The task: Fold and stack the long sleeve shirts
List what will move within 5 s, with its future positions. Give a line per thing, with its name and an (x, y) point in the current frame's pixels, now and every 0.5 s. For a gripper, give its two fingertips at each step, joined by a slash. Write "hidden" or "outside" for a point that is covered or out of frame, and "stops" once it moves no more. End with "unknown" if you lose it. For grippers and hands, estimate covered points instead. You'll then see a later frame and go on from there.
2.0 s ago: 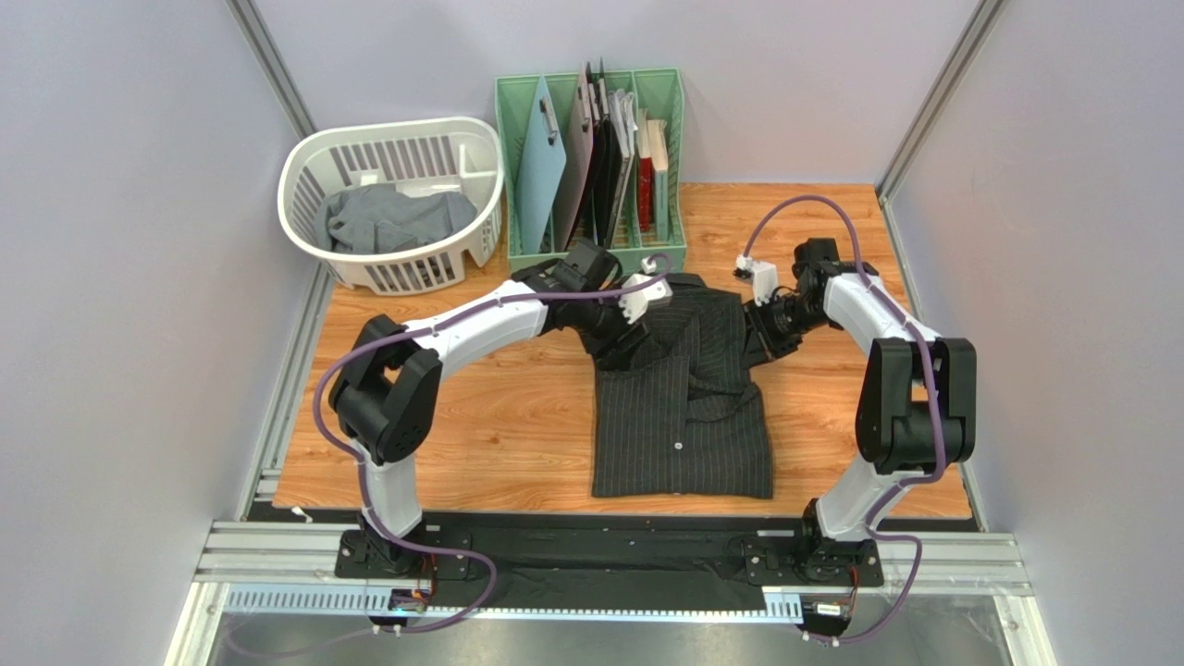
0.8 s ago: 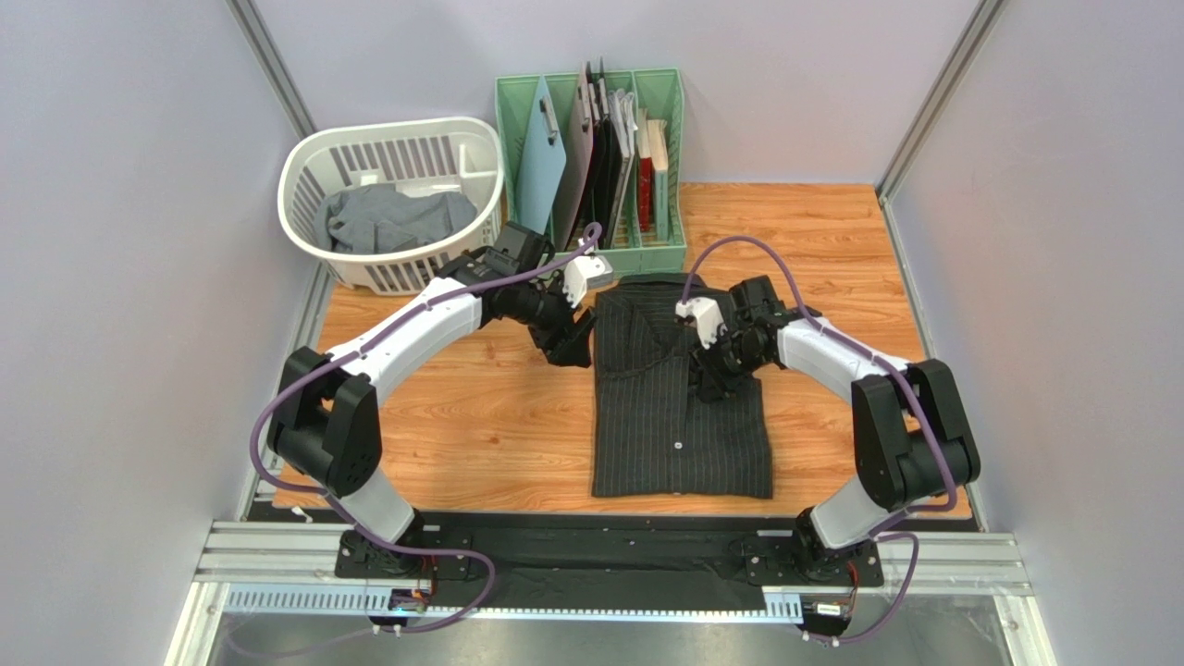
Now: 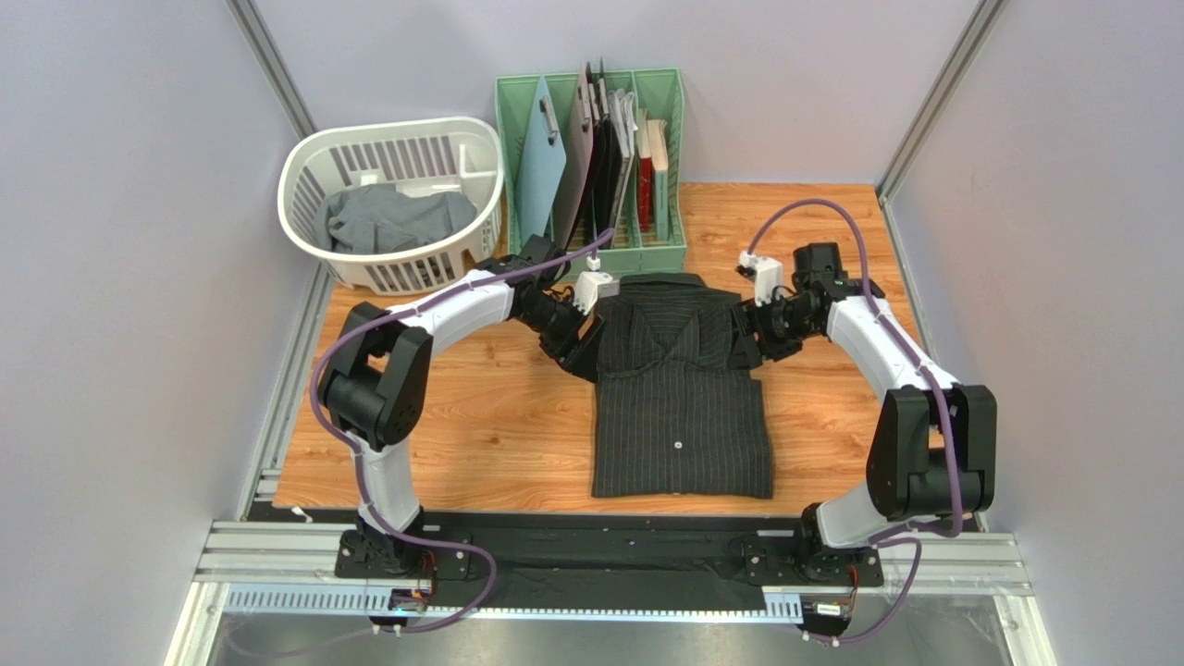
robot's left gripper: (583, 366)/(598, 381) (600, 378)/(614, 391) (604, 383)/(616, 393) (603, 391)/(603, 391) (593, 390)/(601, 397) (626, 340)/(635, 355) (653, 380)/(656, 385) (663, 372)/(663, 372) (682, 366)/(682, 366) (663, 351)/(669, 368) (639, 356)/(646, 378)
robot's right gripper: (728, 367)/(750, 359) (743, 398)/(766, 398) (745, 395)/(747, 395) (738, 385)/(738, 385) stops

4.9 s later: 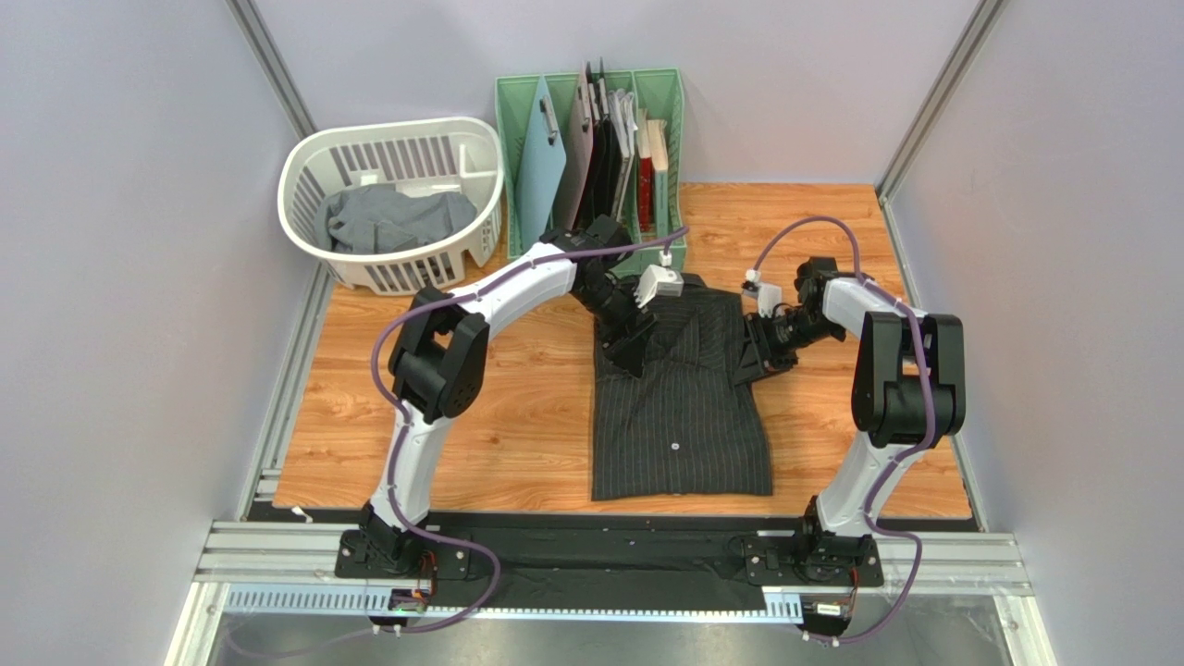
dark pinstriped shirt: (679, 394) (679, 394) (679, 394) (675, 394) (675, 390) (673, 392) (670, 395) (647, 393) stops
robot's left gripper: (636, 354)/(643, 377) (641, 370)/(648, 388) (651, 393)/(651, 393) (642, 388)/(642, 388) (639, 381)/(639, 381) (634, 371)/(639, 383) (630, 341)/(637, 352) (591, 365)/(593, 367) (561, 356)/(575, 371) (606, 497)/(617, 506) (598, 484)/(615, 478)
robot's right gripper: (734, 382)/(739, 382) (734, 382)/(738, 382) (733, 381)/(734, 381) (730, 373)/(730, 373) (732, 379)/(732, 379) (740, 378)/(748, 376) (729, 385)/(741, 380) (699, 396)/(711, 394) (700, 374)/(714, 368) (662, 449)/(665, 450) (667, 481)/(674, 484)

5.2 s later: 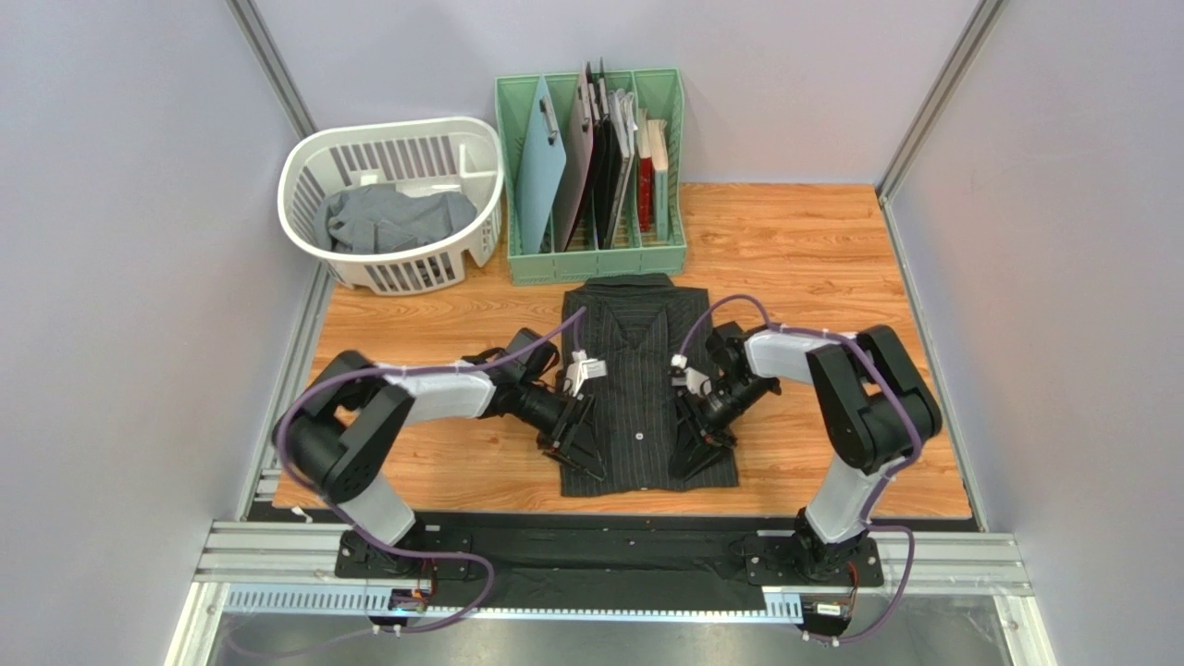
dark pinstriped shirt: (642, 388) (640, 390) (638, 390) (638, 390) (638, 390) (636, 400) (635, 417) (641, 415) (638, 411) (637, 420) (631, 434)
robot's left gripper: (591, 475)/(605, 476) (646, 476)/(657, 481) (632, 428)/(641, 458) (597, 470)/(596, 506) (611, 480)/(608, 498) (599, 502)/(599, 502) (619, 488)/(619, 488) (606, 408)/(606, 408) (604, 382)/(605, 392) (584, 401)/(585, 416) (593, 394)/(593, 420)
robot's right gripper: (673, 473)/(680, 475) (693, 411)/(697, 414) (679, 367)/(683, 368) (684, 414)/(688, 413) (683, 396)/(688, 396) (635, 387)/(640, 385) (649, 439)/(653, 437) (655, 424)/(658, 421) (676, 361)/(681, 359) (670, 411)/(675, 409) (659, 382)/(663, 380)

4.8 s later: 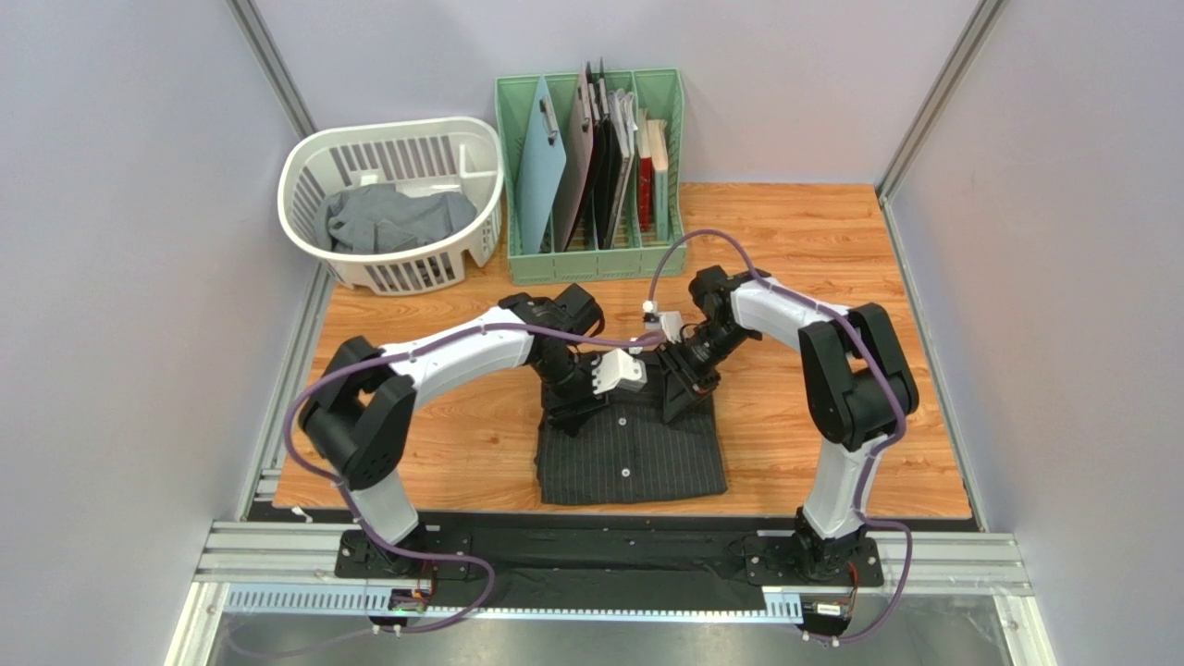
dark pinstriped shirt: (631, 433) (631, 436) (631, 437) (630, 428) (630, 414) (630, 406) stops
robot's left gripper: (575, 418)/(576, 436) (609, 392)/(609, 418) (615, 414)/(615, 428) (617, 400)/(617, 400) (620, 354)/(620, 354) (606, 333)/(609, 342) (625, 331)/(631, 347) (676, 377)/(683, 392) (685, 390)/(690, 405) (667, 385)/(673, 401) (653, 373)/(659, 388)
robot's right gripper: (667, 419)/(671, 417) (646, 351)/(651, 350) (637, 362)/(642, 361) (638, 363)/(642, 363) (639, 364)/(643, 363) (660, 338)/(670, 336) (717, 369)/(723, 371) (719, 403)/(721, 405) (713, 407)/(716, 410) (697, 408)/(705, 415) (695, 410)/(703, 416)

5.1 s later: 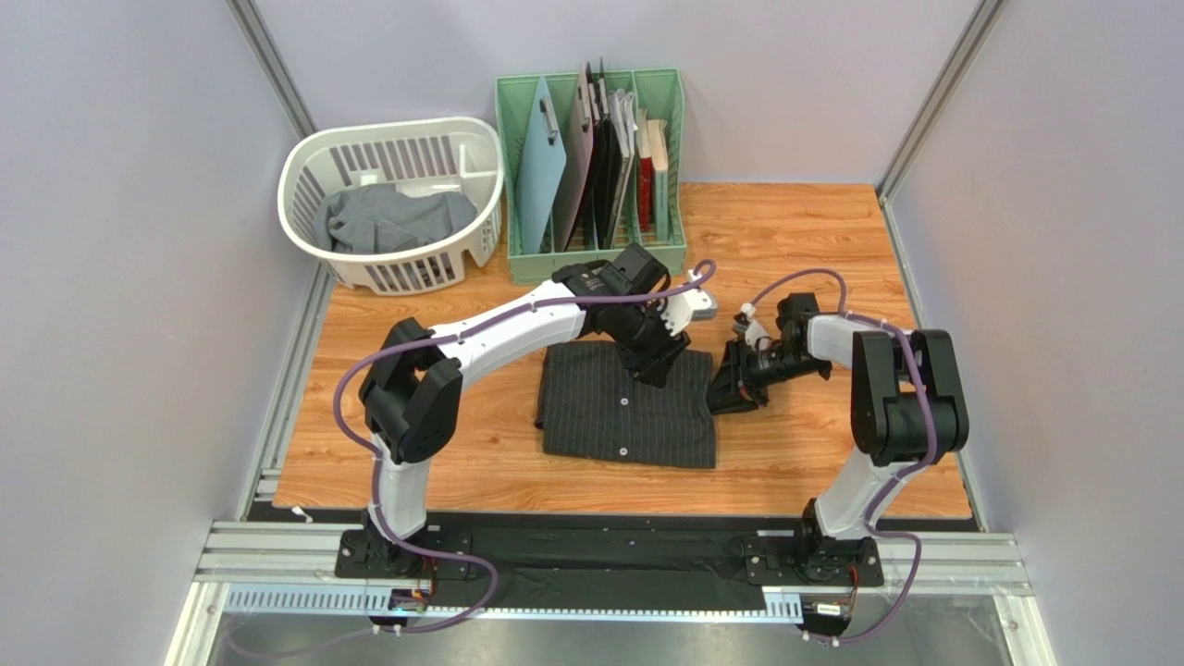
robot's left gripper: (659, 374)/(666, 387) (703, 398)/(713, 410) (700, 401)/(713, 414) (699, 409)/(699, 409) (702, 407)/(702, 407) (700, 405)/(700, 405) (692, 400)/(694, 401) (548, 355)/(562, 362) (539, 402)/(551, 406) (555, 424)/(568, 427) (563, 425)/(564, 426)

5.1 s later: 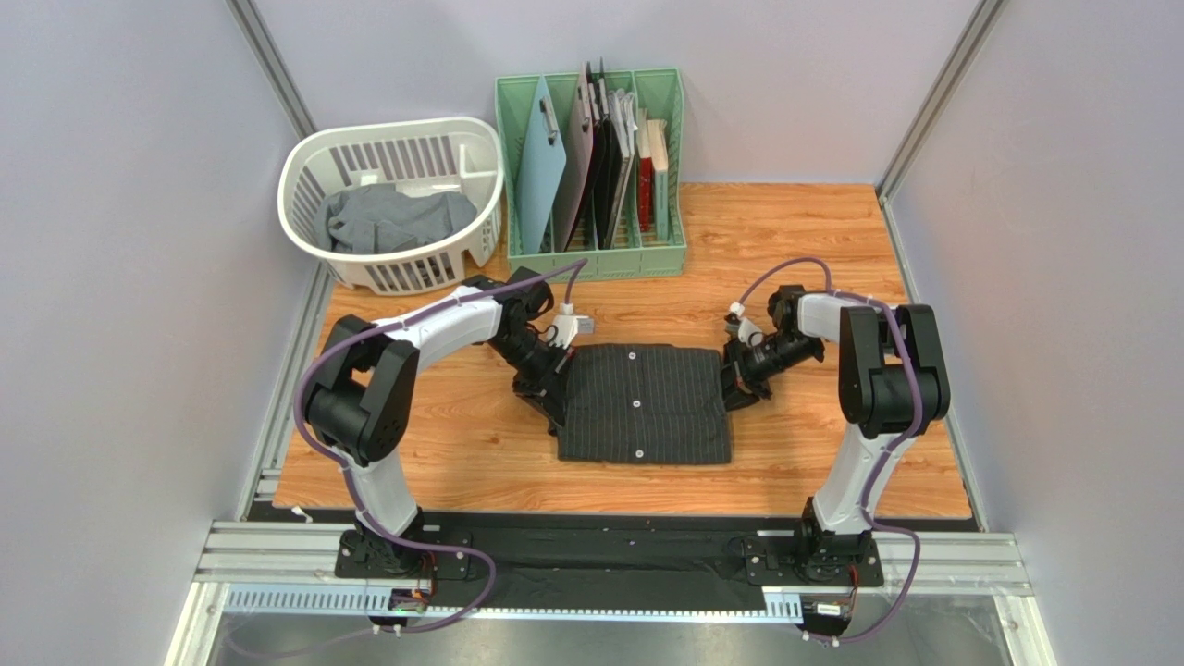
dark pinstriped shirt: (642, 403) (640, 402) (638, 405) (638, 405) (640, 401) (642, 392) (644, 364) (643, 347) (644, 347) (684, 339) (684, 340)
robot's left gripper: (564, 425)/(564, 425) (556, 421)/(556, 421) (545, 403)/(553, 406) (575, 342)/(579, 346) (565, 334)/(571, 336) (589, 404)/(596, 407) (579, 339)/(592, 343) (628, 391)/(648, 383) (585, 407)/(606, 392) (539, 337)/(570, 350) (461, 259)/(508, 275)
robot's right gripper: (707, 412)/(707, 412) (717, 407)/(717, 407) (731, 404)/(739, 408) (707, 362)/(711, 363) (691, 345)/(700, 348) (678, 395)/(689, 400) (680, 333)/(693, 342) (640, 363)/(656, 380) (666, 375)/(676, 392) (685, 327)/(711, 329) (667, 353)/(704, 346)

